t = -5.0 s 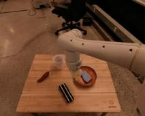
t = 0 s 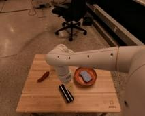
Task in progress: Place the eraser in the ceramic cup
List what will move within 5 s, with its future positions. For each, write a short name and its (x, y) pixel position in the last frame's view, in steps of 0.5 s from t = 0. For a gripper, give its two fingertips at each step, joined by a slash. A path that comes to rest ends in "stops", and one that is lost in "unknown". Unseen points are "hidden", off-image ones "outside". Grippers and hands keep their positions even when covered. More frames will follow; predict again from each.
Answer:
robot's right gripper: (72, 91)/(65, 86) (72, 92)/(65, 86) (72, 91)/(66, 85) (75, 94)/(68, 88) (72, 93)/(66, 87) (72, 92)/(66, 86) (72, 93)/(66, 87) (70, 94)/(65, 88) (69, 92)/(63, 86) (68, 94)/(63, 88) (72, 92)/(66, 86)

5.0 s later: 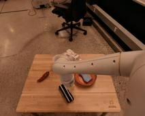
robot's right gripper: (72, 92)/(66, 86) (68, 92)/(63, 86) (70, 92)/(64, 87) (69, 93)/(63, 88) (68, 93)/(62, 88) (70, 93)/(65, 87) (71, 94)/(65, 89) (71, 91)/(65, 86) (71, 92)/(65, 87) (71, 92)/(64, 88) (70, 93)/(64, 89)

